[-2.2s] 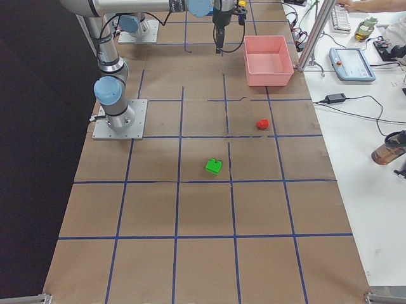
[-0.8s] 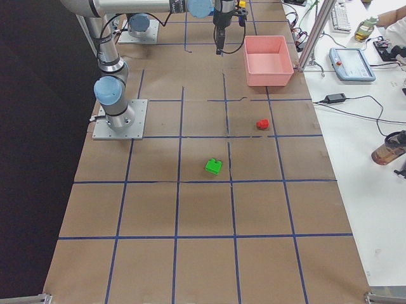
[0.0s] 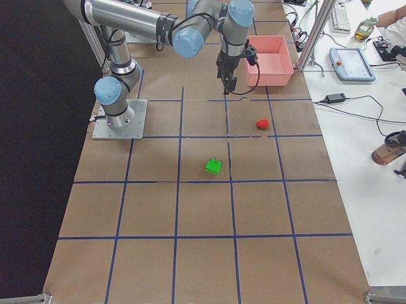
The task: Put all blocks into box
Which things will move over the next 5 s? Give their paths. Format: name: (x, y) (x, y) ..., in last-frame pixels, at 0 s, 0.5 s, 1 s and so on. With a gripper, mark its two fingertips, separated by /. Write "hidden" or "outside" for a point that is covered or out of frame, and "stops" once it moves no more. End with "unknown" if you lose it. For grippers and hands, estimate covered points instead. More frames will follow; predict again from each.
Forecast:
green block: (214, 166) (214, 166) (214, 166) (214, 166) (214, 166) (214, 166) (214, 166) (214, 166) (223, 155) (233, 143) (243, 131)
blue block: hidden hidden (209, 11) (209, 11) (209, 11) (211, 10) (218, 8) (228, 7) (239, 21) (250, 36) (261, 52)
left gripper: outside outside (209, 10)/(209, 6) (210, 12)/(210, 9) (210, 13)/(210, 10) (212, 10)/(212, 7) (219, 7)/(219, 4) (229, 5)/(229, 3) (240, 15)/(240, 12) (251, 26)/(250, 22) (262, 36)/(261, 32)
right gripper: (226, 94)/(224, 87) (231, 116)/(219, 106) (233, 137)/(214, 126) (231, 155)/(213, 145) (230, 163)/(213, 153) (226, 168)/(210, 158) (223, 169)/(207, 161) (220, 170)/(205, 163) (230, 160)/(215, 151) (240, 148)/(226, 139) (250, 136)/(237, 127)

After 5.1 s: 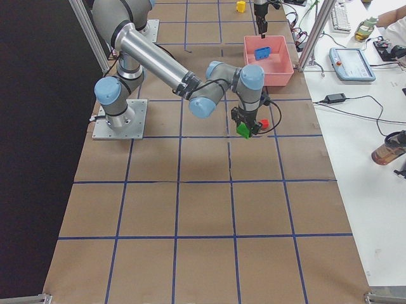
green block: (244, 130) (256, 98) (263, 75) (262, 71) (260, 67) hidden hidden hidden hidden hidden (264, 70)
yellow block: (241, 6) (241, 6) (241, 6) (241, 6) (241, 6) (242, 5) (242, 4) (245, 6) (252, 18) (258, 36) (261, 56)
left gripper: (263, 37)/(262, 33) outside outside outside (239, 6)/(239, 3) (241, 6)/(241, 3) (243, 6)/(242, 3) (246, 9)/(246, 5) (255, 19)/(254, 16) (260, 31)/(259, 27) (259, 37)/(259, 32)
right gripper: (251, 135)/(238, 125) (262, 102)/(251, 93) (268, 78)/(261, 70) (266, 73)/(261, 67) (264, 67)/(262, 63) (267, 76)/(265, 71) (271, 86)/(269, 80) (272, 98)/(270, 91) (267, 119)/(266, 112) (263, 128)/(263, 121) (263, 129)/(263, 122)

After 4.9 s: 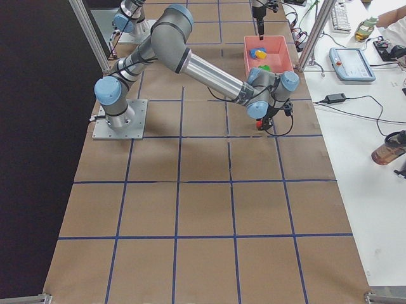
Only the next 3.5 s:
red block: (262, 124) (266, 123) (272, 102) (279, 71) (268, 69) (260, 68) hidden hidden
yellow block: (261, 54) (260, 61) stops
left gripper: (261, 40)/(261, 35) (252, 27)/(252, 23) outside outside outside outside outside outside
right gripper: (262, 129)/(262, 122) (265, 126)/(265, 121) (270, 105)/(270, 100) (276, 74)/(276, 69) (269, 69)/(268, 65) (263, 66)/(262, 61) (260, 64)/(259, 58) (247, 61)/(246, 55)

